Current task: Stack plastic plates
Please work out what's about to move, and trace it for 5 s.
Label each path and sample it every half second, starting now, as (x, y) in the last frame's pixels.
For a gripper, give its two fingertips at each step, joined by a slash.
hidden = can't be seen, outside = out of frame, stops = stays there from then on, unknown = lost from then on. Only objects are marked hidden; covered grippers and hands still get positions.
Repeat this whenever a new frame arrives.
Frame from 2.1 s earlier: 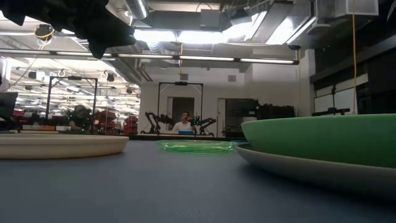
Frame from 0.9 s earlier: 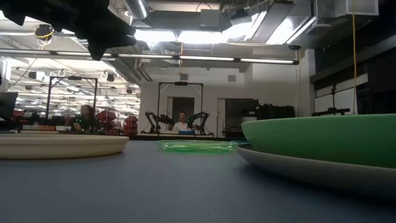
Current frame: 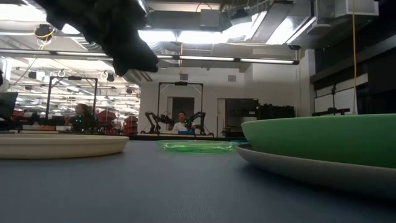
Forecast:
beige plastic plate: (57, 147) (57, 147) (57, 147) (57, 147) (57, 147) (57, 147) (57, 147) (63, 147) (67, 146) (80, 122) (135, 60)
robot's left gripper: (158, 72)/(158, 64) (146, 99)/(146, 96) (122, 115)/(120, 114) (122, 116)/(120, 115) (100, 134)/(98, 134) (88, 142)/(85, 143) (85, 143)/(83, 143) (86, 142)/(86, 142) (93, 141)/(93, 141) (104, 134)/(104, 133) (147, 101)/(147, 100)

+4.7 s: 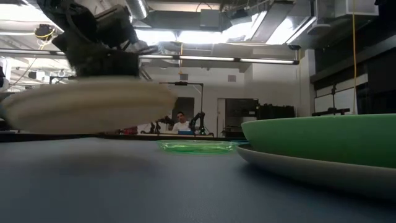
beige plastic plate: (88, 106) (157, 38) (189, 10) (205, 6) (218, 26) (213, 37) (205, 46) (203, 47) (202, 48) (204, 48) (206, 49)
robot's left gripper: (117, 125)/(117, 125) (160, 88)/(160, 87) (186, 49)/(186, 48) (194, 41)/(194, 40) (187, 49)/(188, 48) (179, 47)/(180, 47) (172, 47)/(172, 47) (170, 47)/(171, 47) (170, 47)/(170, 47) (171, 45)/(172, 44) (172, 45)/(173, 44)
robot's right gripper: outside/(385, 0) outside/(385, 0) outside/(385, 0) outside outside outside (260, 17)/(263, 16) (242, 28)/(247, 27) (238, 28)/(243, 28) (234, 32)/(239, 33) (232, 34)/(236, 35)

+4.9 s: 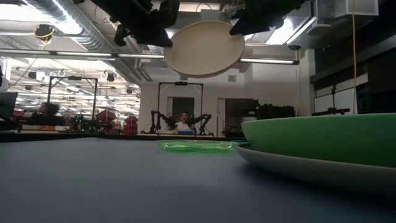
beige plastic plate: (205, 49) (209, 50) (213, 52) (218, 53) (235, 60) (283, 68) (336, 82) (353, 91) (356, 77) (367, 83) (364, 93)
robot's left gripper: (171, 45)/(172, 44) (174, 45)/(175, 44) (178, 45)/(179, 45) (186, 45)/(190, 41) (187, 47)/(191, 42) stops
robot's right gripper: (232, 34)/(237, 35) (233, 34)/(235, 35) (236, 36)/(237, 36) (237, 38)/(237, 38) (247, 44)/(247, 44) (272, 54)/(272, 54) (295, 75)/(295, 75) (303, 96)/(303, 96) (310, 90)/(310, 90) (310, 93)/(310, 93) (309, 103)/(309, 103)

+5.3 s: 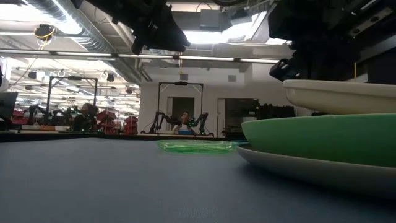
beige plastic plate: (362, 99) (358, 108) (354, 115) hidden hidden hidden hidden hidden hidden hidden hidden
robot's left gripper: (186, 50)/(190, 45) (185, 50)/(189, 46) (185, 50)/(189, 46) (184, 53)/(188, 48) (172, 66)/(175, 63) (66, 106)/(61, 102) (5, 107)/outside outside outside outside outside
robot's right gripper: (309, 103)/(309, 104) (310, 103)/(309, 104) (316, 101)/(303, 106) (325, 105)/(312, 110) (319, 109)/(306, 112) (312, 111)/(300, 112) (312, 111)/(300, 112) (308, 111)/(297, 112) stops

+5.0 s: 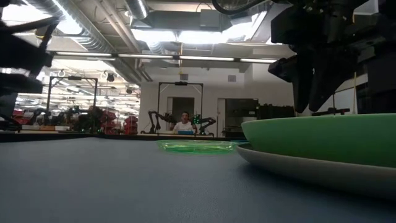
translucent green plate: hidden hidden hidden hidden hidden hidden hidden hidden (2, 146) (3, 149) (14, 128)
robot's left gripper: outside outside outside outside outside outside outside outside outside (22, 165)/(22, 165) (66, 157)/(66, 157)

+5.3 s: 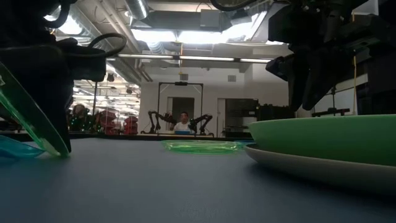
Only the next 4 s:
translucent green plate: (24, 111) (26, 129) (25, 135) stops
robot's left gripper: (68, 156)/(68, 156) (84, 151)/(84, 151) (119, 138)/(119, 138) (149, 123)/(151, 119) (126, 104)/(120, 99) (80, 105)/(67, 100) (61, 125)/(44, 122) (53, 140)/(36, 138) (49, 139)/(39, 138)

